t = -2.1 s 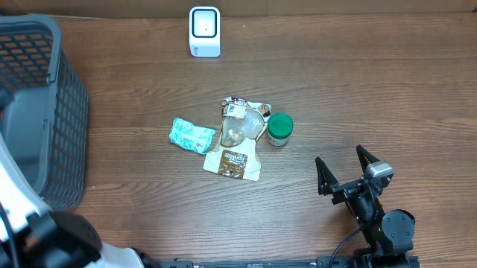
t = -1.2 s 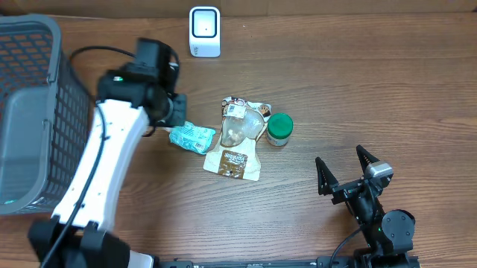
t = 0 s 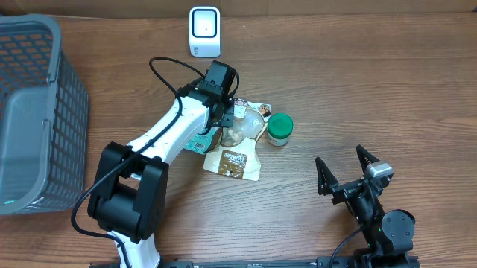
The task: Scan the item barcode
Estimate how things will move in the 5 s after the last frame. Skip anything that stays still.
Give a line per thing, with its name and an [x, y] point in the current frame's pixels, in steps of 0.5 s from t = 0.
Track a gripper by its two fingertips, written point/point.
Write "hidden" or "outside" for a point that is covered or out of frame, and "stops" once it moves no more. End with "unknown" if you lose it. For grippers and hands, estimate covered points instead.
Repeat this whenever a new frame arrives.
robot's left gripper: [209, 116]/[225, 117] [192, 99]/[228, 99] [70, 90]/[119, 72] outside/[18, 118] [5, 184]/[27, 149] [17, 198]/[37, 167] [24, 206]/[45, 178] [23, 206]/[43, 179] [24, 198]/[42, 173] [37, 168]/[58, 148] [34, 156]/[51, 140]

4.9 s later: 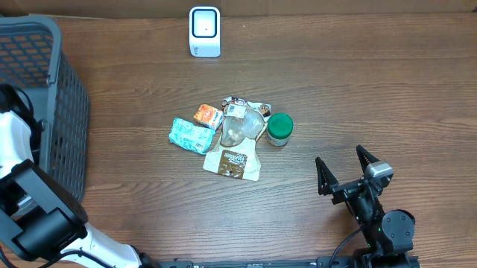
small teal tissue pack: hidden hidden hidden hidden hidden [24, 65] [166, 121] hidden hidden hidden hidden
robot's left gripper: [39, 161]/[57, 145] [31, 160]/[48, 144] [34, 176]/[49, 161] [43, 170]/[43, 170] [10, 145]/[10, 145] [31, 71]/[31, 71] [171, 115]/[172, 115] [181, 152]/[182, 152] [183, 145]/[183, 145] [183, 138]/[184, 138] [182, 139]/[182, 139]

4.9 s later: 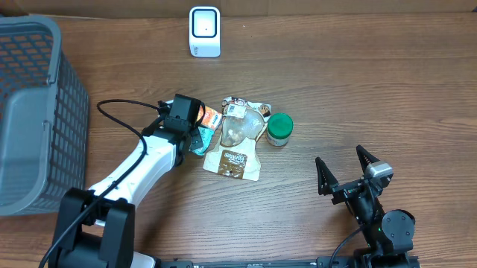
robot's left gripper: [182, 139]/[182, 139] [180, 142]/[180, 142] [184, 123]/[185, 123] [168, 124]/[202, 131] [134, 104]/[174, 106] [105, 110]/[144, 106] stops
robot's right gripper: [319, 162]/[355, 148] [319, 162]/[355, 148] [319, 162]/[355, 148] [319, 162]/[355, 148] [319, 162]/[355, 148] [319, 162]/[355, 148] [319, 162]/[355, 148] [319, 162]/[355, 148] [315, 165]/[350, 149] [314, 172]/[348, 149] [312, 150]/[345, 134]

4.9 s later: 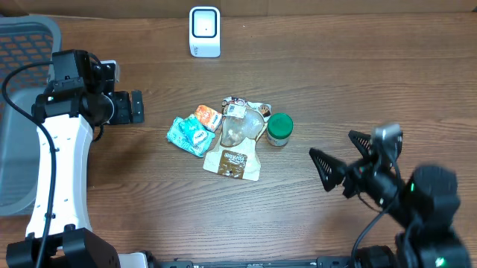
robot's right gripper: [312, 157]/[346, 138] [305, 123]/[338, 118] [290, 114]/[318, 113] [295, 110]/[321, 113] [289, 94]/[319, 99] [260, 99]/[295, 99] [266, 115]/[300, 120] [270, 123]/[298, 131] [273, 126]/[297, 131] [274, 132]/[294, 119] [276, 143]/[290, 117]

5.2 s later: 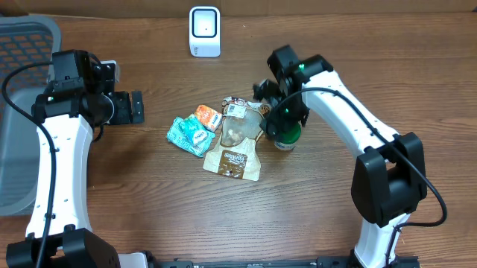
jar with green lid: [287, 134] [287, 134] [287, 134] [287, 131] [287, 115] [290, 117] [291, 131] stops
robot's right gripper: [270, 137]/[292, 112] [278, 121]/[313, 123] [274, 132]/[299, 137] [279, 129]/[298, 129] [282, 120]/[296, 110] [288, 124]/[294, 108] [290, 141]/[296, 120] [282, 127]/[301, 101] [293, 90]/[330, 72] [330, 88]/[377, 75] [303, 101]/[338, 93]

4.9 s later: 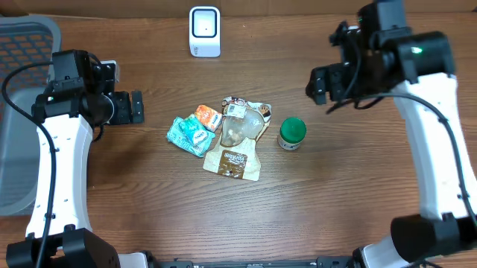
jar with green lid: [291, 133] [291, 133] [291, 133] [291, 133] [291, 133] [291, 133] [291, 133] [295, 132] [297, 135] [268, 117] [238, 99]
robot's right gripper: [309, 98]/[345, 90] [281, 117]/[312, 101] [280, 124]/[310, 109] [280, 134]/[310, 120] [280, 130]/[310, 118] [281, 133]/[311, 121] [282, 135]/[309, 123] [287, 135]/[306, 125] [289, 136]/[306, 128] [268, 111]/[286, 105] [236, 101]/[246, 101]

